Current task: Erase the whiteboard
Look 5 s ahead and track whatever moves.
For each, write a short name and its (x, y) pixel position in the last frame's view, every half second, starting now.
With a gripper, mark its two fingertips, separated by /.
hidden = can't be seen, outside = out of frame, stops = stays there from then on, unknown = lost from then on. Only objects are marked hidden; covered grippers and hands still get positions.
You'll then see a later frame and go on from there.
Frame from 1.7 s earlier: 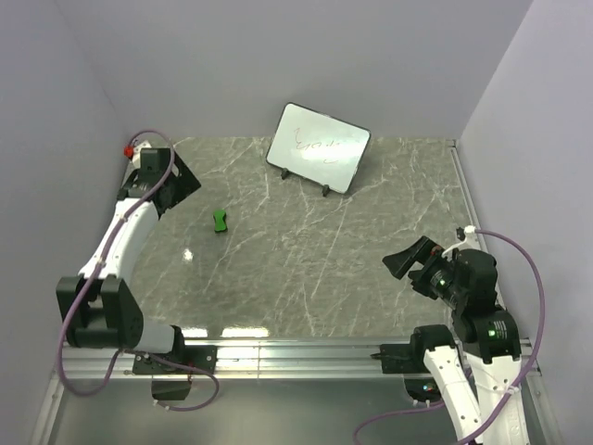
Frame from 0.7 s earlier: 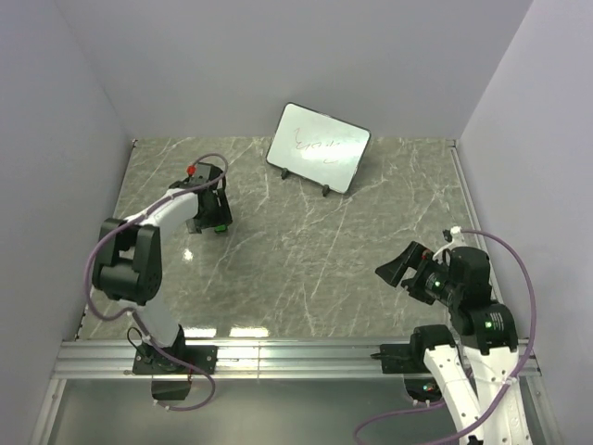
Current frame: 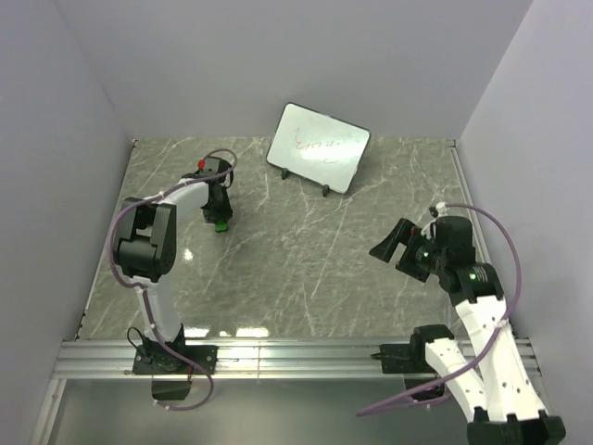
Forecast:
small whiteboard on feet: (318, 148) (318, 148) (318, 148) (315, 147) (309, 147) (311, 147) (310, 148) (309, 148) (310, 148) (314, 151) (307, 160)
green eraser: (221, 222) (236, 199) (245, 189) (251, 188) (260, 184) (262, 187) (258, 193) (255, 198) stops
robot's left gripper: (218, 221)/(226, 219) (232, 210)/(233, 210) (253, 184)/(254, 184) (251, 187)/(252, 187) (263, 183)/(263, 182) (263, 185)/(263, 185) (262, 191)/(263, 191) (258, 197)/(258, 197) (259, 199)/(259, 199) stops
robot's right gripper: (372, 251)/(396, 265) (362, 159)/(384, 174) (361, 126)/(379, 142) (353, 136)/(367, 150) (339, 153)/(344, 159) (345, 195)/(346, 196) (334, 182)/(352, 194) (335, 162)/(350, 174) (334, 166)/(342, 173) (335, 170)/(337, 172) (330, 187)/(331, 188)

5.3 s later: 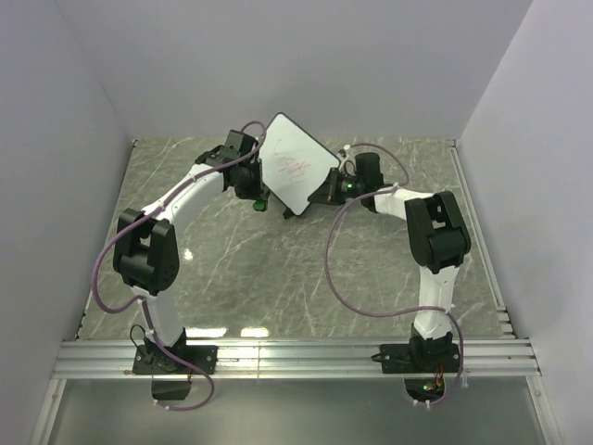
small whiteboard on feet: (293, 164) (279, 186) (279, 191) (277, 190) (275, 188) stops
green eraser: (261, 199) (273, 195) (286, 194) (273, 187) (265, 186) (293, 198) (279, 175) (243, 167) (243, 160) (287, 166) (294, 184)
robot's left gripper: (264, 198)/(264, 198) (271, 192)/(272, 192) (293, 195)/(294, 195) (263, 181)/(263, 181) (278, 189)/(279, 189) (295, 198)/(296, 198) (280, 174)/(280, 174) (245, 168)/(246, 167) (240, 159)/(241, 159) (298, 168)/(299, 168) (296, 184)/(296, 184)
robot's right gripper: (309, 199)/(309, 199) (304, 221)/(304, 221) (305, 222)/(305, 222) (304, 221)/(304, 221) (303, 218)/(303, 218) (302, 216)/(302, 216) (300, 215)/(300, 215) (294, 214)/(294, 214) (291, 210)/(291, 210) (297, 212)/(297, 212) (299, 216)/(299, 216)

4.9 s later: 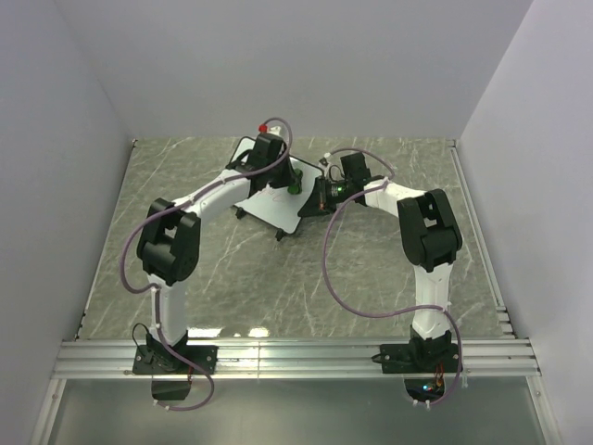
green eraser: (295, 182) (289, 197) (256, 199) (245, 197) (247, 193) (273, 186) (248, 184) (231, 184) (220, 184) (196, 211) (201, 223)
robot's left gripper: (297, 182)/(297, 182) (290, 203)/(290, 203) (256, 199)/(257, 199) (247, 196)/(247, 196) (251, 194)/(252, 194) (278, 186)/(278, 185) (266, 182)/(266, 181) (231, 185)/(231, 185) (218, 167)/(218, 166) (192, 215)/(196, 213) (186, 235)/(206, 224)
robot's right gripper: (299, 216)/(299, 216) (300, 217)/(300, 217) (299, 216)/(299, 216) (297, 216)/(297, 216) (298, 214)/(298, 214) (299, 214)/(299, 214) (299, 214)/(299, 214) (297, 213)/(297, 213) (299, 219)/(299, 219) (306, 224)/(306, 224) (317, 238)/(329, 244)

